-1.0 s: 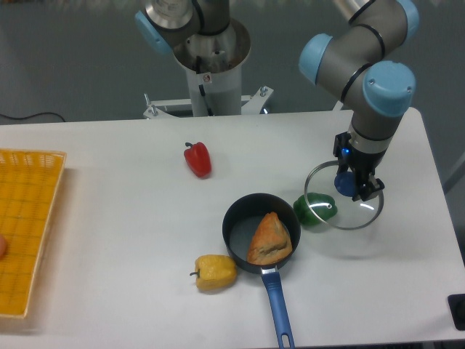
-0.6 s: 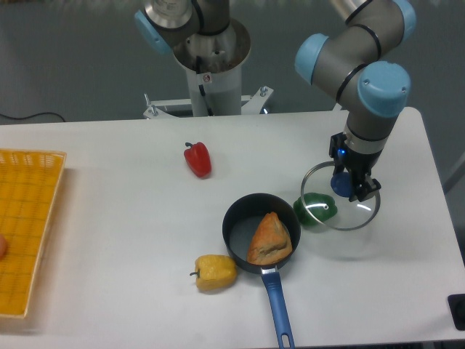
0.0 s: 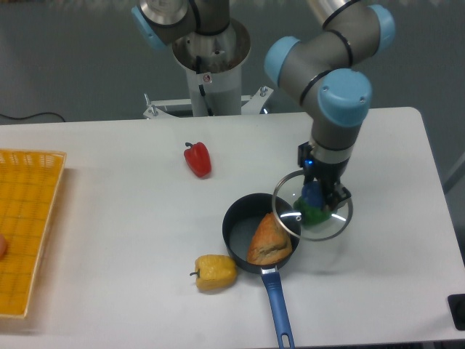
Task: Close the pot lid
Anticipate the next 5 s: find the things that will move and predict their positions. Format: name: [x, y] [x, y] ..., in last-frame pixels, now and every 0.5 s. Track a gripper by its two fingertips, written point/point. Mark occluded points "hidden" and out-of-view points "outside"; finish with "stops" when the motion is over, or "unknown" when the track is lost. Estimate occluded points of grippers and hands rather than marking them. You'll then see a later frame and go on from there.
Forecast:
glass lid with blue knob: [312, 205] [287, 215] [273, 222] [270, 226] [265, 228] [263, 228] stops
gripper: [324, 205]/[311, 186] [298, 215]/[284, 197] [284, 222]/[269, 204] [280, 226]/[266, 208] [274, 229]/[260, 211] [273, 228]/[259, 210] [272, 227]/[258, 209] [271, 228]/[257, 209] [271, 229]/[257, 209] [274, 232]/[256, 209] [275, 234]/[258, 210]

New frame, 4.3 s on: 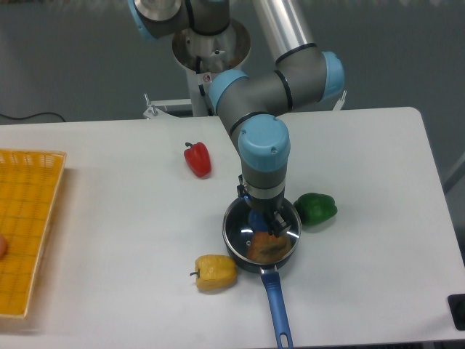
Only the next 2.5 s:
gripper: [272, 230]/[256, 208] [275, 234]/[257, 210] [277, 231]/[258, 205] [273, 218]/[251, 186] [290, 218]/[264, 187] [328, 188]/[304, 154]

